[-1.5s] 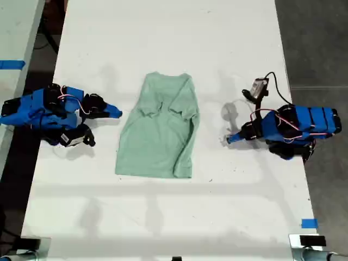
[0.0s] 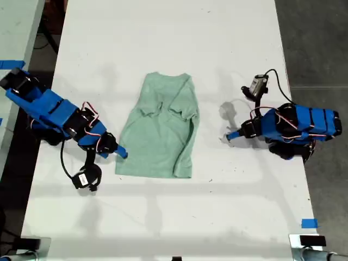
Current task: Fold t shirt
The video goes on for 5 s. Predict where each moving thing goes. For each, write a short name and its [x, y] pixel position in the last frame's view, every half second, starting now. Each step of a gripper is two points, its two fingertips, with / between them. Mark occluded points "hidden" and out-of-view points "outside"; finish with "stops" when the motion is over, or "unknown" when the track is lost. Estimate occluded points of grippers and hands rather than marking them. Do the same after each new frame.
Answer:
robot's left gripper: [110, 157]/[121, 158] [113, 163]/[124, 164] [118, 166]/[121, 166] [118, 165]/[118, 165] [132, 159]/[133, 159] [149, 166]/[149, 166] [152, 168]/[159, 169] [130, 150]/[139, 150] [112, 136]/[119, 134] [114, 139]/[118, 137] [118, 133]/[120, 131]

